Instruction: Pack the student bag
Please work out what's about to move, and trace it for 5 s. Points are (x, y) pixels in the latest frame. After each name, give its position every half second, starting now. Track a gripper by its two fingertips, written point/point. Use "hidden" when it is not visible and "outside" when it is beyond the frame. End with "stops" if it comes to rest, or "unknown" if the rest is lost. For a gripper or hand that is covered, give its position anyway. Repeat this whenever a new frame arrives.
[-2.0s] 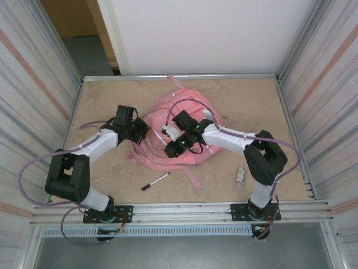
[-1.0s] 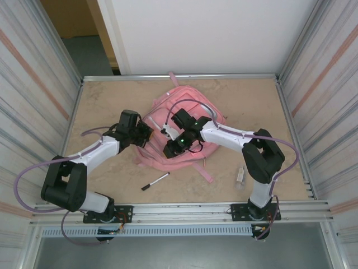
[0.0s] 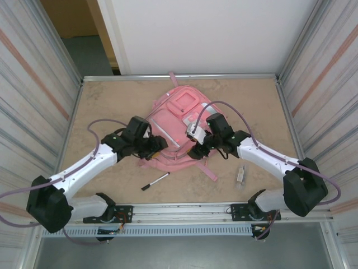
pink backpack: (181, 130) (181, 130) (181, 130) (181, 130) (181, 129) (181, 130) (182, 130) (187, 130) (192, 129) (195, 130) (201, 132)
robot's left gripper: (159, 152)/(167, 147) (172, 158)/(181, 156) (175, 158)/(180, 157) (177, 156)/(180, 155) (178, 156)/(178, 155) (178, 150)/(178, 150) (167, 148)/(168, 148) (164, 146)/(164, 146) (183, 147)/(183, 147) (160, 133)/(160, 133) (183, 144)/(183, 144)
robot's right gripper: (187, 152)/(191, 141) (190, 140)/(194, 128) (188, 141)/(192, 130) (189, 140)/(193, 129) (191, 139)/(194, 129) (183, 148)/(183, 136) (180, 140)/(180, 139) (188, 140)/(189, 128) (186, 144)/(186, 142) (191, 143)/(191, 139) (187, 147)/(188, 142)

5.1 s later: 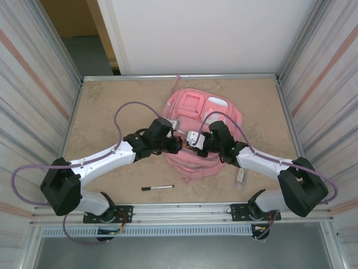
pink backpack: (202, 132) (194, 137) (194, 140) stops
robot's left gripper: (182, 144)/(182, 144) (150, 130)/(150, 130) (158, 141)/(166, 144) (163, 150)/(168, 160) (170, 154)/(170, 155) (163, 145)/(163, 146) (157, 137)/(160, 140) (145, 141)/(153, 142) (151, 166)/(159, 166) (145, 188)/(155, 184) (142, 188)/(153, 181)
robot's right gripper: (188, 144)/(188, 143) (187, 155)/(187, 154) (188, 156)/(188, 155) (189, 158)/(188, 157) (191, 156)/(190, 155) (187, 158)/(187, 157) (185, 160)/(183, 154) (186, 159)/(185, 151) (187, 151)/(187, 145) (187, 147)/(187, 146) (186, 147)/(186, 146)

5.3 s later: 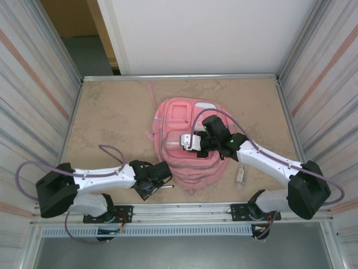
white marker with black cap: (157, 188) (157, 188) (151, 191) (158, 169) (179, 154) (186, 145) hidden hidden hidden hidden hidden
robot's left gripper: (148, 193)/(158, 185) (154, 191)/(159, 185) (149, 190)/(150, 189) (153, 167)/(153, 167) (178, 151)/(179, 151) (185, 142)/(185, 141) (177, 149)/(182, 141) (145, 138)/(154, 135) (165, 138)/(171, 153) (174, 133)/(174, 134) (178, 138)/(179, 140)
robot's right gripper: (186, 147)/(186, 147) (186, 147)/(186, 146) (186, 147)/(186, 146) (187, 142)/(188, 141) (188, 141)/(188, 140) (187, 137)/(187, 137) (187, 136)/(188, 135) (185, 141)/(185, 141) (186, 145)/(187, 144) (194, 135)/(200, 130) (204, 134)/(210, 136)

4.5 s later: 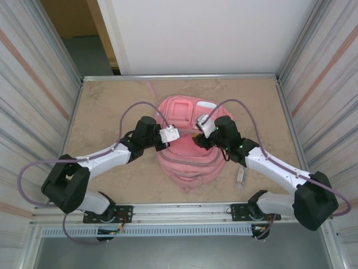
pink backpack: (192, 140) (192, 138) (182, 135) (180, 133) (180, 132) (180, 132) (179, 133) (179, 133) (179, 133) (180, 133) (183, 133)
small clear plastic case: (241, 176) (241, 176) (241, 176) (241, 176) (240, 175) (235, 174) (231, 173) (231, 174) (232, 170) (217, 154) (197, 142)
robot's left gripper: (174, 133)/(174, 134) (178, 138)/(179, 140) (166, 140)/(167, 141) (170, 136)/(171, 137) (170, 136)/(171, 137) (169, 136)/(171, 138) (167, 136)/(169, 138) (167, 136)/(170, 138) (168, 137)/(170, 138) (173, 138)/(175, 139) (181, 138)/(183, 139)
robot's right gripper: (193, 136)/(199, 130) (204, 134)/(210, 136) (194, 122)/(202, 122) (235, 140)/(253, 150) (231, 172)/(247, 181) (229, 174)/(239, 180) (225, 171)/(234, 177) (224, 167)/(240, 178) (228, 174)/(235, 180) (210, 148)/(217, 156) (191, 134)/(200, 146)

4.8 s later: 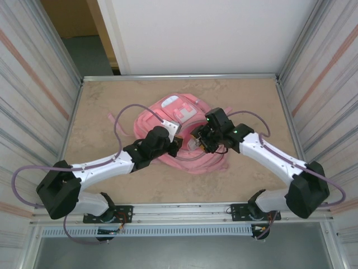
pink backpack: (182, 133) (183, 133) (184, 133) (185, 133) (186, 131) stops
robot's left gripper: (180, 138)/(182, 139) (181, 138)/(183, 139) (167, 134)/(179, 140) (160, 151)/(170, 146) (170, 147)/(178, 142) (174, 145)/(182, 140) (176, 142)/(183, 137) (184, 141)/(184, 141) (178, 140)/(178, 140) (183, 139)/(183, 139) (184, 139)/(184, 139)
robot's right gripper: (193, 137)/(199, 145) (198, 129)/(206, 139) (213, 133)/(228, 138) (202, 140)/(216, 142) (200, 144)/(209, 145) (200, 145)/(212, 146) (201, 142)/(213, 144) (200, 144)/(212, 146) (201, 139)/(214, 140) (190, 153)/(202, 158) (188, 150)/(198, 155)

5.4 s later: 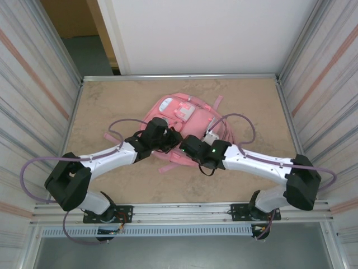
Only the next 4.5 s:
pink backpack: (188, 130) (188, 130) (187, 130) (184, 131) (182, 132) (182, 132) (182, 132) (181, 132) (177, 132) (167, 131)
robot's left gripper: (183, 138)/(183, 138) (182, 138)/(182, 138) (182, 137)/(182, 137) (179, 139)/(179, 139) (177, 140)/(177, 140) (177, 140)/(177, 140) (177, 141)/(177, 141) (177, 141)/(177, 141) (174, 141)/(174, 141) (157, 137)/(157, 137)
robot's right gripper: (194, 152)/(203, 156) (191, 153)/(202, 158) (190, 149)/(199, 153) (202, 155)/(208, 158) (201, 155)/(209, 156) (197, 158)/(210, 153) (196, 157)/(205, 152) (194, 161)/(203, 154) (195, 159)/(197, 158) (198, 150)/(198, 150)

